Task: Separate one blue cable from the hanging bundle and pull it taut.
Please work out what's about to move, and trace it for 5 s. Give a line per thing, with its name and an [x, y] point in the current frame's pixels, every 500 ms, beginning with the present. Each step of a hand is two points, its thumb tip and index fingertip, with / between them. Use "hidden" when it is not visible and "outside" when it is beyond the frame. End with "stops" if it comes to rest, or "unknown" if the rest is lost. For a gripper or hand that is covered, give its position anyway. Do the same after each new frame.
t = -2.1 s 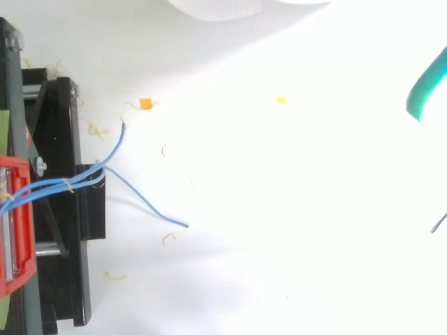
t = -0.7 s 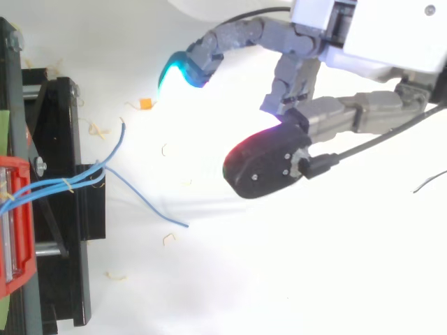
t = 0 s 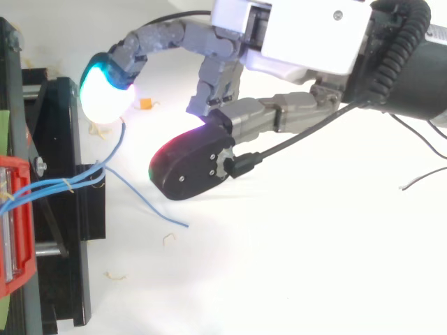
blue cable with yellow ties: [73, 181] [73, 181] [72, 201] [71, 221] [76, 250] [79, 258] [77, 275] [80, 290] [81, 294] [84, 291] [88, 287]
blue cable: [68, 188] [68, 188] [71, 206] [73, 224] [78, 253] [82, 261] [81, 280] [84, 295] [86, 298] [89, 296] [94, 291]
blue cable: [97, 181] [97, 181] [92, 199] [87, 216] [88, 242] [87, 260] [85, 282] [86, 297] [87, 301] [90, 299] [94, 293]
five-fingered robot hand: [145, 176]/[96, 120] [108, 208]/[59, 137] [106, 255]/[54, 176] [104, 303]/[49, 214] [115, 329]/[62, 248] [121, 332]/[73, 264] [125, 334]/[74, 285] [148, 334]/[85, 309] [162, 334]/[88, 318] [174, 330]/[93, 318] [186, 321]/[103, 316]

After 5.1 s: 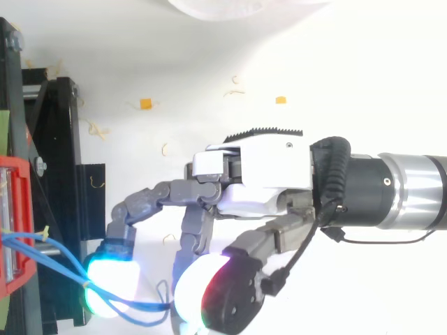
blue cable with yellow ties: [89, 285] [97, 273] [99, 261] [94, 255] [88, 243] [85, 227] [81, 211] [78, 206] [75, 203] [73, 200] [73, 197]
blue cable: [95, 290] [102, 276] [103, 264] [100, 258] [95, 246] [91, 230] [87, 214] [83, 209] [79, 205] [77, 202] [77, 199]
blue cable: [96, 292] [103, 277] [102, 265] [96, 260] [93, 248] [94, 230] [94, 212] [93, 205] [91, 200] [89, 194] [89, 190]
five-fingered robot hand: [189, 318]/[106, 315] [197, 309]/[123, 300] [192, 305]/[122, 283] [177, 298]/[108, 270] [162, 287]/[95, 258] [150, 275]/[86, 246] [138, 262]/[77, 234] [130, 258]/[70, 234] [121, 256]/[64, 235] [112, 249]/[59, 236] [102, 228]/[60, 236]

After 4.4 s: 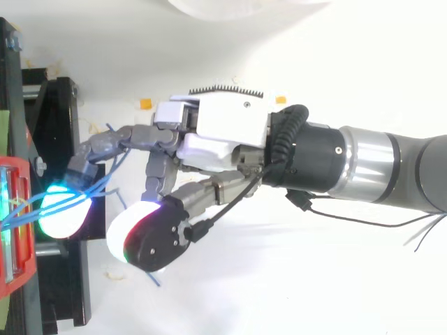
blue cable with yellow ties: [73, 200] [73, 198] [73, 195] [72, 190] [70, 179] [68, 168] [68, 163] [69, 163] [70, 160] [70, 155] [70, 149]
blue cable: [77, 202] [77, 200] [77, 197] [76, 192] [75, 181] [73, 169] [73, 164] [73, 165] [74, 162] [74, 158] [73, 153]
blue cable: [89, 195] [89, 191] [89, 187] [89, 181] [88, 171] [87, 160] [88, 154] [89, 154] [89, 151] [89, 146] [87, 144]
five-fingered robot hand: [115, 254]/[59, 236] [105, 233]/[59, 236] [94, 213]/[60, 235] [85, 192]/[61, 232] [81, 174]/[60, 216] [77, 155]/[60, 199] [77, 126]/[65, 191] [76, 133]/[74, 192] [78, 120]/[78, 189] [81, 92]/[77, 181] [77, 136]/[76, 162]

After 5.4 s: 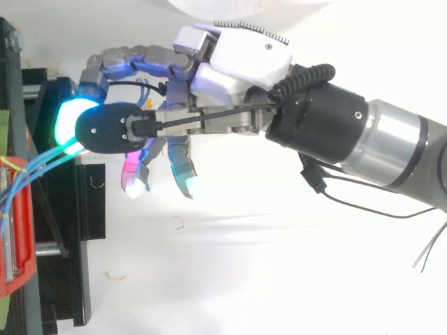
blue cable with yellow ties: [71, 144] [83, 207] [95, 278] [102, 300] [106, 284] [114, 277] [123, 270] [128, 260] [130, 253] [128, 235] [126, 224]
blue cable: [75, 150] [87, 212] [101, 284] [109, 307] [115, 290] [126, 284] [137, 277] [143, 270] [146, 262] [146, 252] [146, 246]
blue cable: [88, 147] [87, 208] [93, 278] [99, 302] [105, 288] [112, 283] [119, 278] [123, 274] [124, 268] [125, 258] [122, 252]
five-fingered robot hand: [75, 131]/[75, 154] [81, 207]/[81, 224] [104, 292]/[107, 302] [120, 318]/[125, 325] [128, 298]/[133, 309] [146, 293]/[148, 303] [163, 288]/[163, 298] [174, 282]/[176, 295] [179, 275]/[181, 288] [181, 261]/[181, 268] [178, 236]/[181, 255]

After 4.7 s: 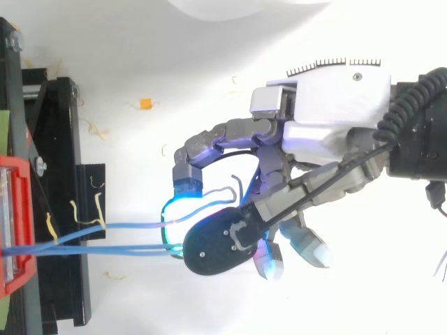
blue cable with yellow ties: [126, 225] [125, 223] [124, 220] [124, 215] [124, 210] [124, 206] [124, 202] [123, 202] [122, 201] [123, 198] [123, 194]
blue cable: [146, 247] [146, 246] [145, 243] [145, 237] [146, 233] [147, 234] [148, 236] [147, 232] [145, 229] stops
blue cable: [125, 253] [121, 252] [116, 250] [109, 249] [102, 248] [101, 249] [100, 250] stops
five-fingered robot hand: [183, 255]/[181, 256] [175, 224]/[181, 254] [170, 203]/[182, 250] [179, 222]/[182, 243] [187, 237]/[183, 236] [189, 241]/[184, 234] [192, 245]/[185, 231] [182, 216]/[185, 225] [171, 186]/[184, 219] [171, 182]/[184, 219] [172, 178]/[184, 219]

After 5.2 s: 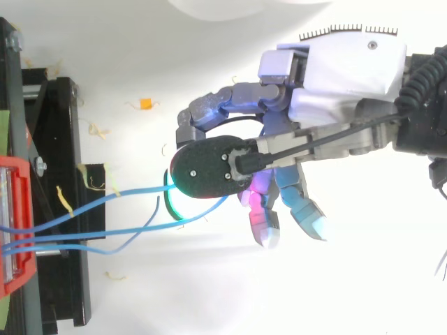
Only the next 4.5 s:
blue cable with yellow ties: [124, 193] [123, 191] [126, 215] [126, 223] [123, 187] [122, 176] [120, 174] [119, 173] [119, 170] [117, 160]
blue cable: [147, 228] [147, 228] [147, 224] [147, 225] [149, 226] [149, 227] [148, 222] [148, 221] [148, 218] [145, 199]
five-fingered robot hand: [172, 176]/[184, 219] [170, 173]/[184, 219] [176, 196]/[183, 215] [179, 207]/[182, 216] [189, 221]/[186, 215] [195, 227]/[186, 211] [188, 205]/[183, 206] [187, 205]/[181, 204] [173, 73]/[181, 201] [180, 165]/[177, 181]

